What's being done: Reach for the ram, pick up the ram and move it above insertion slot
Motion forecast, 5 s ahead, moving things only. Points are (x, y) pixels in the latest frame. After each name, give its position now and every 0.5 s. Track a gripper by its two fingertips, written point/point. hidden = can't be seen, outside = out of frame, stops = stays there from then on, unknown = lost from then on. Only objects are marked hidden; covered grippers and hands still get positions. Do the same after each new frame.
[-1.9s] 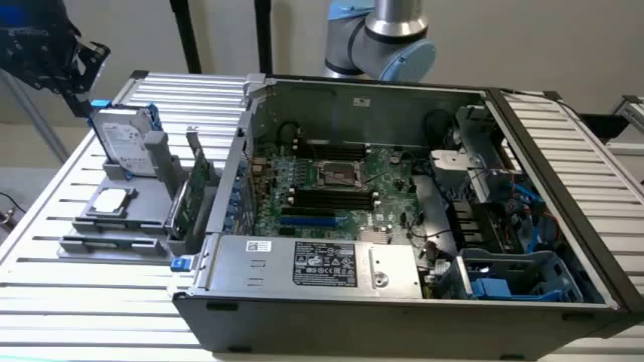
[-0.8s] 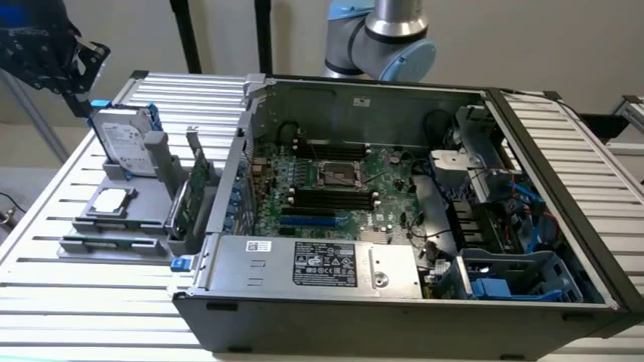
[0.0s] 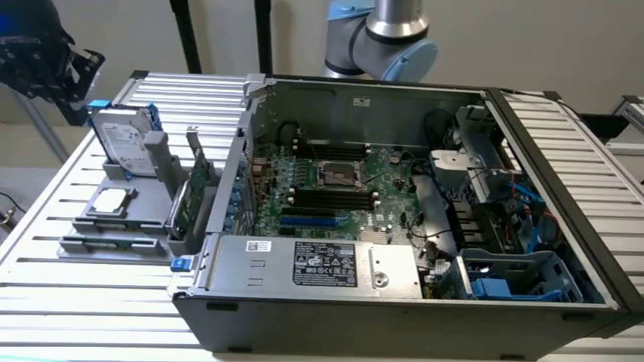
gripper: (64, 122)/(63, 122) (60, 136)/(60, 136) (59, 149)/(58, 149) (60, 159)/(59, 159) (59, 161)/(58, 161) (57, 161)/(56, 161) stops

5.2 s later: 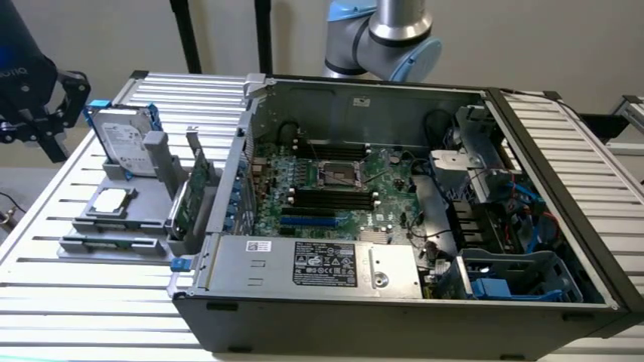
gripper: (53, 163)/(53, 163) (53, 164)/(52, 164) (53, 165)/(52, 165) (53, 166)/(52, 166) (54, 167)/(53, 167) (57, 168)/(56, 168) (59, 168)/(59, 169) (61, 169)/(61, 169) (63, 171)/(62, 171) stops

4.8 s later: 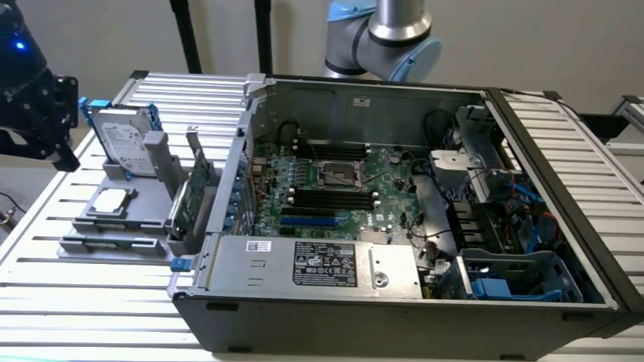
gripper: (64, 174)/(64, 174) (65, 174)/(65, 175) (60, 171)/(57, 180) (63, 171)/(56, 188) (67, 176)/(60, 193) (70, 181)/(63, 198) (73, 185)/(66, 203) (76, 191)/(70, 208) (78, 197)/(72, 214) (82, 202)/(76, 219) (85, 207)/(80, 225)

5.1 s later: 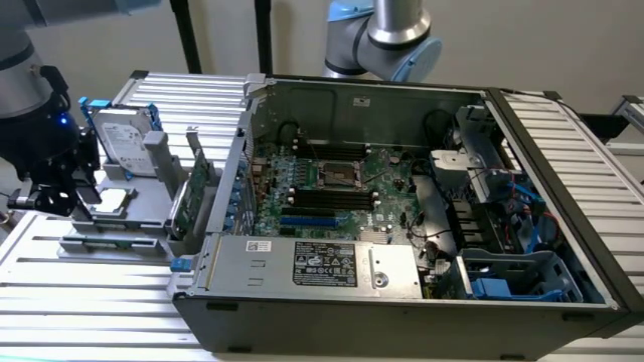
gripper: (86, 209)/(80, 226) (89, 215)/(84, 232) (92, 220)/(87, 237) (96, 223)/(91, 241) (100, 227)/(96, 244) (104, 230)/(100, 247) (108, 233)/(104, 250) (111, 236)/(107, 253) stops

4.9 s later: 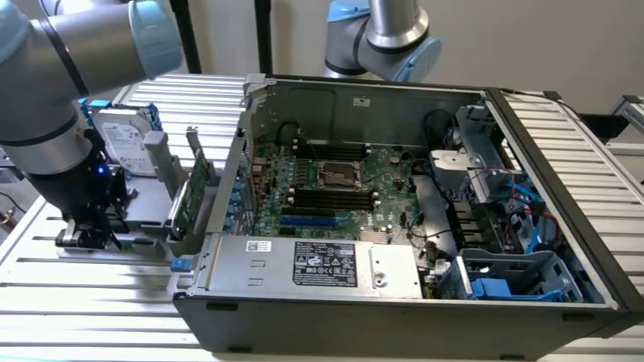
green RAM stick: (111, 243) (111, 243) (111, 243) (111, 243) (111, 243) (110, 242) (109, 240) (108, 239) (106, 231) (104, 223) (102, 214)
gripper: (114, 237)/(110, 253) (113, 238)/(109, 254) (114, 239)/(110, 255) (113, 240)/(110, 255) (112, 247)/(112, 249) (112, 247)/(112, 249) (112, 247)/(112, 249) (110, 244)/(110, 246) (106, 237)/(105, 239) (101, 228)/(101, 230) (100, 218)/(99, 220)

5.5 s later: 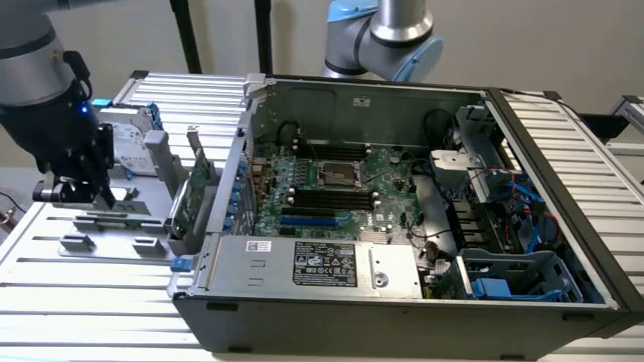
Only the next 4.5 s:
green RAM stick: (100, 205) (104, 194) (108, 183) (115, 171) (125, 158) (138, 147) (158, 145) (179, 144) (201, 144) (226, 145)
gripper: (104, 208)/(103, 210) (111, 196)/(111, 198) (120, 184)/(119, 187) (129, 171)/(129, 174) (142, 156)/(141, 159) (160, 145)/(160, 147) (181, 141)/(181, 143) (203, 138)/(203, 140) (223, 137)/(223, 139) (244, 136)/(244, 138)

